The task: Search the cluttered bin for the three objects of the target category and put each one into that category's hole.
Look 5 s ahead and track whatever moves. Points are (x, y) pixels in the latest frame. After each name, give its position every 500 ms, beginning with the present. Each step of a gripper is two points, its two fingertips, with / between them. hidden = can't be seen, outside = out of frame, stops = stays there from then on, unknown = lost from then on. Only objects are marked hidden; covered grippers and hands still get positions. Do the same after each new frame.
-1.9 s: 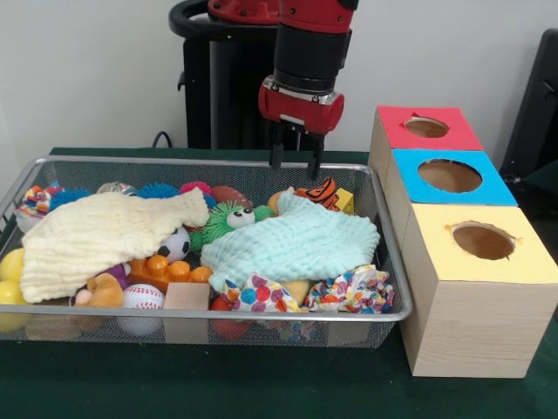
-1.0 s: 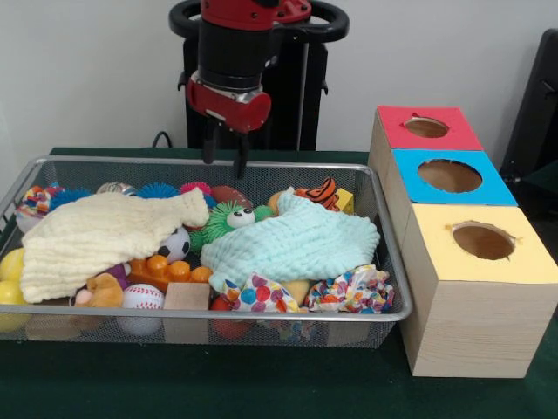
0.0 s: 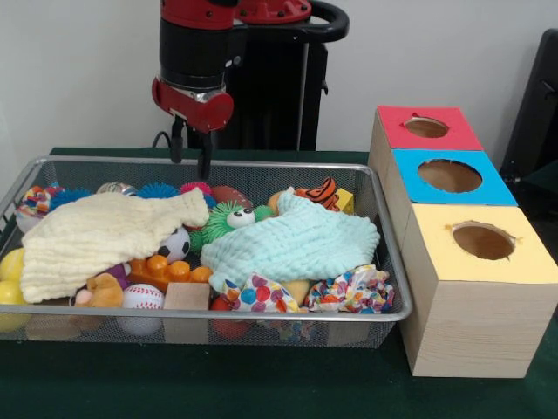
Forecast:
gripper: (196, 172)/(176, 160) (193, 183)/(174, 171) (185, 193)/(165, 180) (172, 200)/(152, 187) (147, 210)/(127, 196) (119, 201)/(100, 185) (96, 177)/(78, 159) (85, 177)/(73, 165) (74, 173)/(74, 173) (74, 173)/(74, 173) (79, 173)/(79, 173)

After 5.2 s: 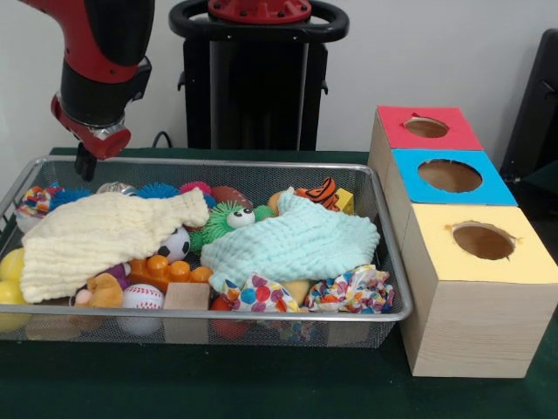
crumpled polka-dot paper: (38, 204) (38, 204) (38, 204) (38, 204) (38, 204) (37, 206) (37, 207) (44, 205) (54, 200) stops
blue spiky ball: (71, 207) (71, 207) (71, 207) (71, 207) (71, 207) (71, 207) (71, 207) (85, 207) (106, 204) (116, 203) (120, 202)
crushed metal can: (117, 196) (117, 196) (117, 196) (117, 196) (117, 196) (117, 196) (118, 196) (131, 195) (157, 194) (169, 192) (176, 189)
blue spiky ball: (158, 202) (158, 202) (158, 202) (158, 202) (158, 202) (158, 202) (158, 202) (166, 201) (182, 200) (195, 196) (206, 189)
pink and blue spiky ball: (197, 197) (197, 197) (197, 197) (197, 197) (197, 197) (197, 197) (197, 197) (201, 197) (209, 196) (221, 193) (231, 189)
small brown football: (229, 200) (229, 200) (229, 200) (229, 200) (229, 200) (229, 200) (229, 200) (232, 200) (238, 199) (248, 199) (257, 197)
green spiky toy with eyes: (229, 224) (229, 224) (229, 224) (229, 224) (229, 224) (229, 224) (229, 224) (231, 225) (234, 225) (238, 225) (241, 224)
gripper: (80, 172)/(80, 172) (79, 170)/(79, 170) (83, 177)/(83, 177) (73, 200)/(73, 200) (61, 208)/(61, 208) (59, 216)/(59, 216) (63, 219)/(63, 219) (94, 224)/(94, 224) (127, 222)/(127, 222) (141, 222)/(141, 222) (155, 219)/(155, 219)

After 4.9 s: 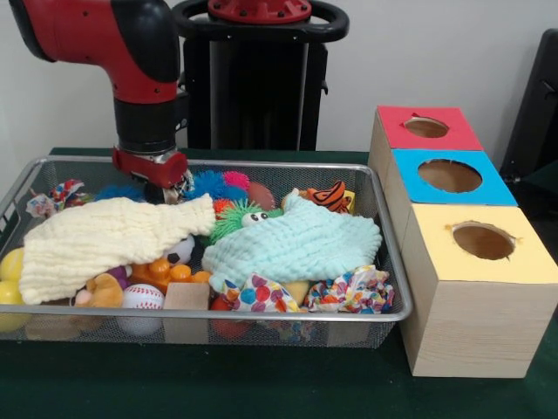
blue spiky ball: (119, 203) (119, 201) (106, 199) (97, 201) (95, 202) (94, 202) stops
crushed metal can: (176, 189) (171, 189) (160, 186) (153, 190) (150, 191) (149, 191) (148, 191) (147, 191) (147, 191) (151, 196) (151, 196)
blue spiky ball: (206, 189) (203, 187) (195, 191) (189, 194) (186, 196) (184, 197) (183, 197) (185, 196) (187, 196) (185, 198) (182, 199)
pink and blue spiky ball: (231, 189) (231, 189) (225, 192) (223, 192) (221, 193) stops
gripper: (154, 219)/(154, 219) (163, 220)/(163, 220) (186, 221)/(186, 221) (215, 218)/(215, 218) (213, 211)/(213, 211) (198, 204)/(198, 204) (182, 210)/(182, 210) (171, 215)/(171, 215) (163, 215)/(163, 215) (138, 223)/(134, 221) (143, 228)/(123, 218)

